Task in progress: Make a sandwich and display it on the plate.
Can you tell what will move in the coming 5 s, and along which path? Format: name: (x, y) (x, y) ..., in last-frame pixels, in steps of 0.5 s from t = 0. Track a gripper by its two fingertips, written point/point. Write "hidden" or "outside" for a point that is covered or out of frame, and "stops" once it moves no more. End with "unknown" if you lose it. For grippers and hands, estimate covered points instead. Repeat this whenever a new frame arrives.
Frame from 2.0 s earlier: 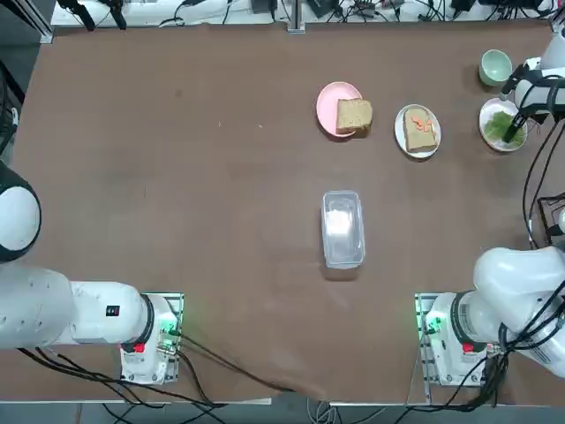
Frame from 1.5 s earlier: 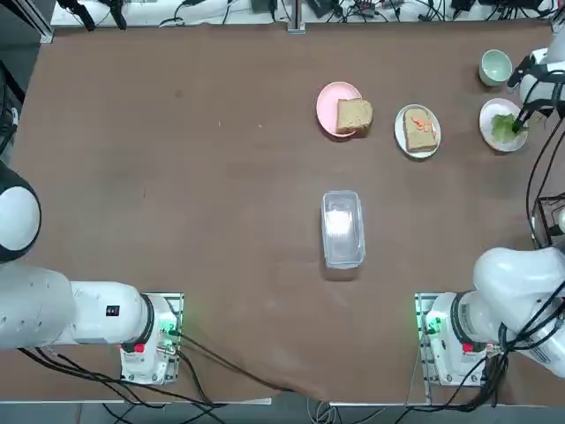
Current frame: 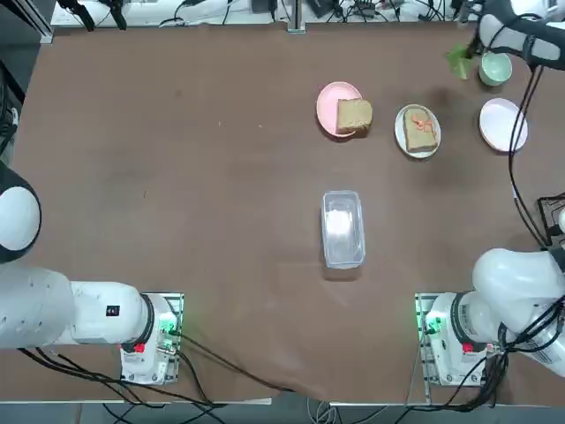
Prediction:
green lettuce leaf: (460, 61) (429, 74) (410, 91) (416, 105) (420, 116) (416, 120) (417, 121) stops
right gripper: (468, 58)/(468, 56) (438, 69)/(438, 67) (418, 87)/(418, 84) (424, 99)/(424, 96) (429, 109)/(429, 106) (423, 114)/(423, 111) (424, 117)/(424, 112) (426, 120)/(426, 111) (429, 123)/(429, 110) (429, 112)/(431, 98) (428, 88)/(433, 75)

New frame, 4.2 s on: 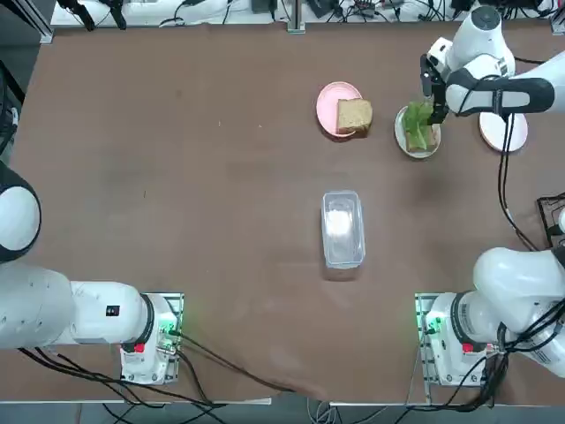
plain bread slice: (354, 116) (354, 116) (354, 116) (354, 116) (354, 116) (354, 116) (354, 116) (354, 116) (354, 116) (357, 114) (366, 105)
right gripper: (430, 125)/(430, 110) (429, 100)/(432, 86) (421, 81)/(425, 68) (397, 80)/(395, 70) (392, 88)/(377, 82) (382, 97)/(368, 84) (379, 110)/(366, 94) (375, 118)/(364, 104) (372, 117)/(364, 109) (372, 113)/(368, 109) (380, 100)/(376, 97)

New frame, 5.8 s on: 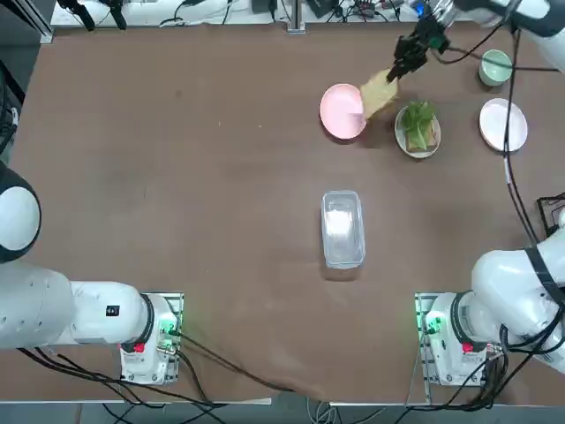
plain bread slice: (379, 93) (401, 99) (423, 105) (431, 110) (433, 114) (433, 116) (433, 117) (432, 118) (430, 119) stops
right gripper: (393, 82)/(388, 79) (413, 87)/(411, 83) (433, 92)/(434, 87) (440, 97)/(441, 92) (441, 101)/(443, 96) (441, 102)/(442, 97) (440, 103)/(442, 98) (439, 104)/(441, 98) (438, 105)/(439, 99) (438, 107)/(438, 98) (438, 102)/(437, 88)

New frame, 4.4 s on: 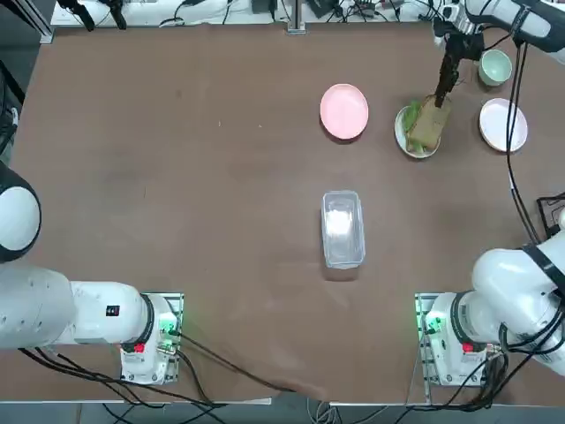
right gripper: (438, 107)/(439, 100) (437, 106)/(435, 93) (441, 90)/(441, 72) (440, 79)/(441, 62) (445, 63)/(448, 48) (468, 33)/(471, 23) outside outside outside outside outside

